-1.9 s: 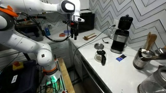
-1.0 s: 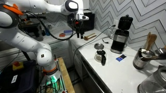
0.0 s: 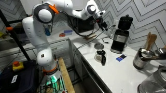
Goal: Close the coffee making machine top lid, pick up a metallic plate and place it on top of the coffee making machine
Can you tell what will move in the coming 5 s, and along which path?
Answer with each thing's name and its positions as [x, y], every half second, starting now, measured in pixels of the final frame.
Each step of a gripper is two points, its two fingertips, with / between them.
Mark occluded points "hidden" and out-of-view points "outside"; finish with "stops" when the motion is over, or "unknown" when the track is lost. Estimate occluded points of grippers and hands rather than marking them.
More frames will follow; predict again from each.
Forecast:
gripper: [107, 30]/[104, 30] [109, 28]/[105, 28] [114, 24]/[110, 24] [116, 22]/[113, 22] [119, 20]/[116, 20] [121, 19]/[118, 19] [123, 19]/[120, 19] [123, 20]/[120, 19] [122, 21]/[120, 20] [120, 20]/[119, 19] [120, 21]/[119, 19]

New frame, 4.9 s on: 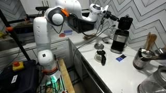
black coffee maker lid: [125, 23] [125, 24] [125, 25] [125, 26] [124, 27] [123, 30] [122, 33] stops
gripper: [120, 21]/[119, 19] [121, 21]/[120, 19] [122, 23]/[121, 21] [118, 25]/[119, 22] [118, 26]/[119, 24] [115, 31]/[118, 27] [111, 34]/[114, 30] [103, 36]/[105, 31] [100, 37]/[102, 32] [99, 42]/[100, 38] [98, 49]/[97, 44]

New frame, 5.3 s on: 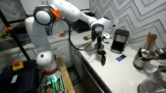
round metallic plate: [99, 47] [99, 47] [99, 47] [99, 47] [99, 47] [100, 45] [100, 44] [100, 42] [99, 38] [100, 34] [101, 31]
gripper: [98, 49]/[97, 45] [99, 50]/[98, 46] [101, 51]/[99, 46] [101, 51]/[100, 47] [101, 50]/[100, 47] [101, 49]/[101, 48] [102, 46]/[102, 46] [101, 44]/[101, 44] [100, 41]/[100, 41] [100, 35]/[100, 35] [101, 33]/[101, 33]

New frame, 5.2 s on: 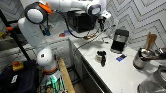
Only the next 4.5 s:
round metallic plate: [102, 30] [110, 24] [114, 24] [119, 23] [121, 24] [122, 27] [122, 30] stops
gripper: [102, 31]/[102, 31] [109, 25]/[109, 25] [113, 25]/[113, 25] [116, 24]/[116, 24] [117, 27]/[117, 26] [118, 29]/[118, 29] [116, 32]/[116, 32] [117, 33]/[118, 33] [118, 33]/[120, 30] [113, 31]/[115, 25]

